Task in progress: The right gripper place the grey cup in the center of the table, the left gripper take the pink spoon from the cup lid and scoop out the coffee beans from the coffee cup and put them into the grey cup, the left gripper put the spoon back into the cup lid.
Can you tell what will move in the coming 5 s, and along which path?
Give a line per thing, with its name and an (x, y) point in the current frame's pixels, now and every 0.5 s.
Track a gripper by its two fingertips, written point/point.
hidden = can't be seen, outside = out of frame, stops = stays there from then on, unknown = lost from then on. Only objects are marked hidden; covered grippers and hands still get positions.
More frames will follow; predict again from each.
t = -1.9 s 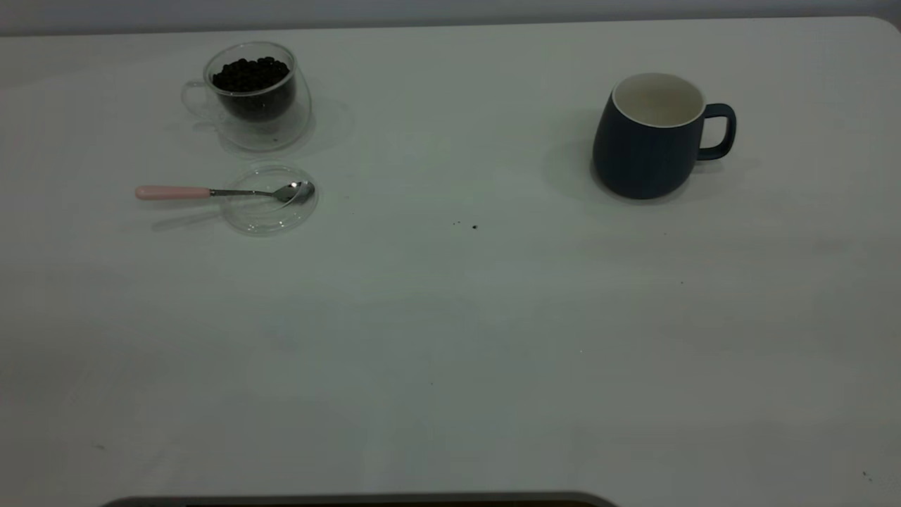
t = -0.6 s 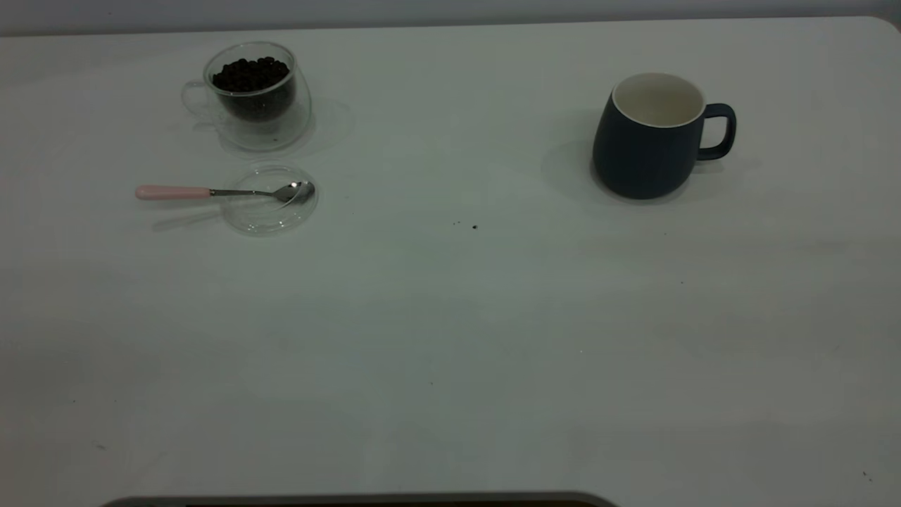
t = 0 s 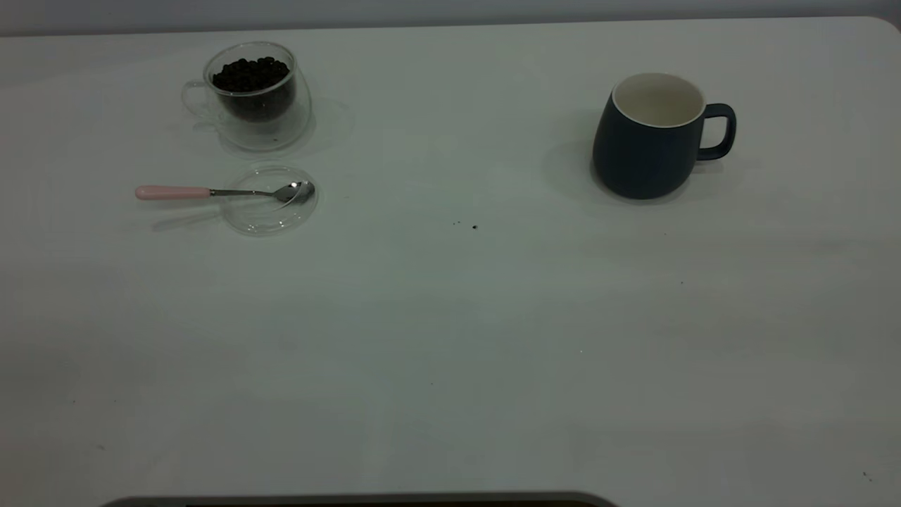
dark grey mug: (659, 135) (659, 135) (659, 135) (659, 135) (659, 135) (659, 135) (608, 141) (528, 148) (492, 148) (486, 144) (486, 142)
robot's right gripper: outside outside outside (834, 92)/(854, 40) (772, 142)/(770, 99) (748, 144)/(749, 105) (660, 166)/(660, 127) (571, 183)/(576, 144) (535, 171)/(543, 132) (578, 95)/(596, 59) (648, 26)/(697, 16)

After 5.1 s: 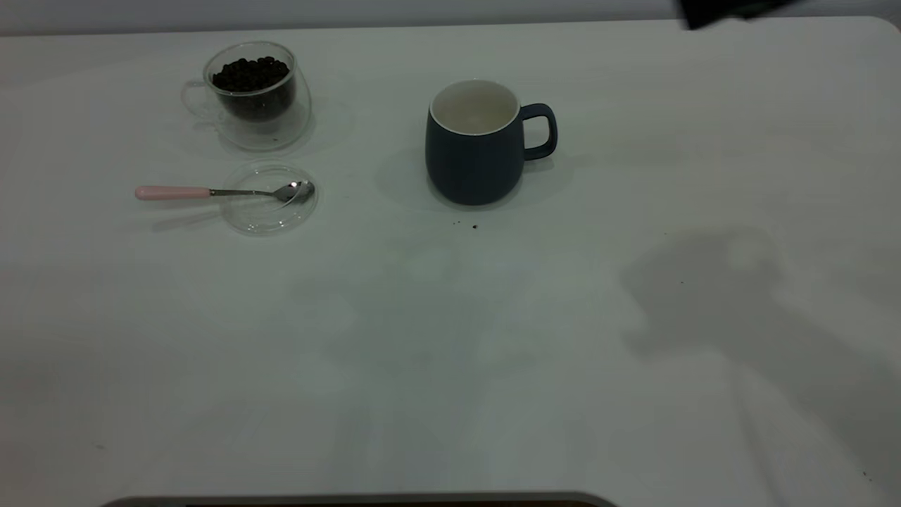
robot's left gripper: outside outside outside outside outside outside outside outside outside outside/(15, 156) (80, 204)/(106, 173)
robot's right gripper: (699, 16)/(757, 16) outside outside outside outside stops

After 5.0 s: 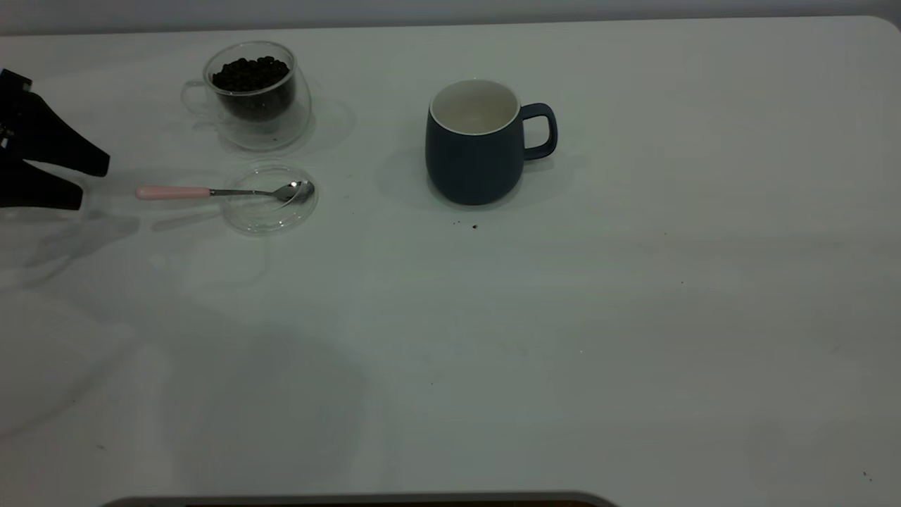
pink-handled spoon: (225, 192) (225, 192) (225, 192) (225, 192) (225, 192) (228, 188) (229, 177) (220, 165) (186, 65) hidden (160, 46)
robot's left gripper: (80, 203)/(106, 172) (102, 194)/(129, 164) (135, 207)/(160, 180) (164, 211)/(189, 183) (177, 221)/(203, 194) (183, 214)/(196, 201) (196, 207)/(201, 201) (178, 187)/(183, 181) (126, 76)/(128, 69) outside (120, 70)/(124, 63)

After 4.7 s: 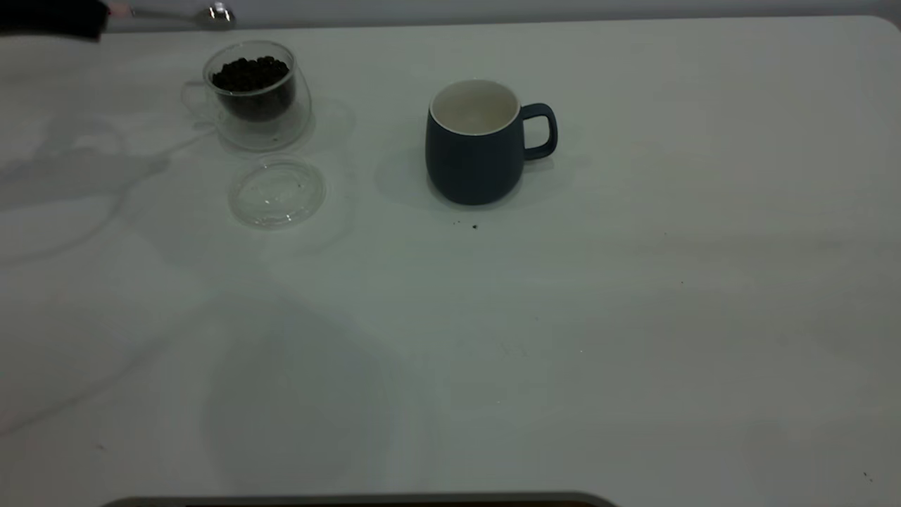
pink-handled spoon: (146, 13) (170, 69) (185, 70) (200, 70) (191, 64) (183, 57) (233, 59) (314, 53) (381, 63) (410, 68) (411, 73)
robot's left gripper: (103, 38)/(107, 31) (129, 88)/(133, 81) (159, 92)/(163, 85) (171, 91)/(175, 83) (146, 88)/(148, 79) (133, 81)/(134, 71) (183, 82)/(185, 72) (284, 72)/(287, 62) (359, 84)/(362, 74) (375, 88)/(379, 80) (379, 88)/(383, 83)

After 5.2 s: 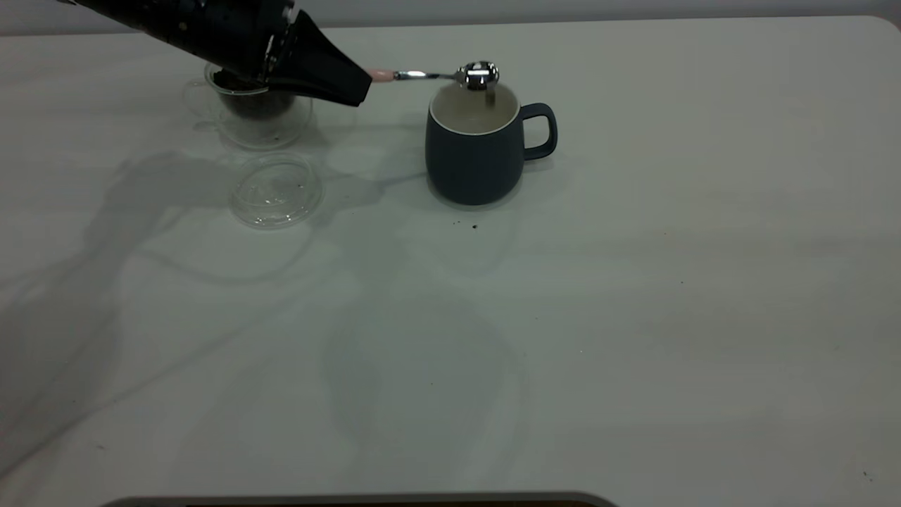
pink-handled spoon: (411, 76) (397, 74) (349, 19) (290, 78) (230, 138) (210, 170) (220, 174) (229, 182) (232, 185) stops
robot's left gripper: (376, 96)/(379, 94) (369, 110)/(372, 109) (259, 12)/(261, 9) (110, 68)/(113, 64) (124, 164)/(128, 159) (170, 189)/(173, 183) (183, 203)/(186, 196) (190, 207)/(193, 199) (178, 212)/(191, 184) (96, 112)/(111, 77) outside

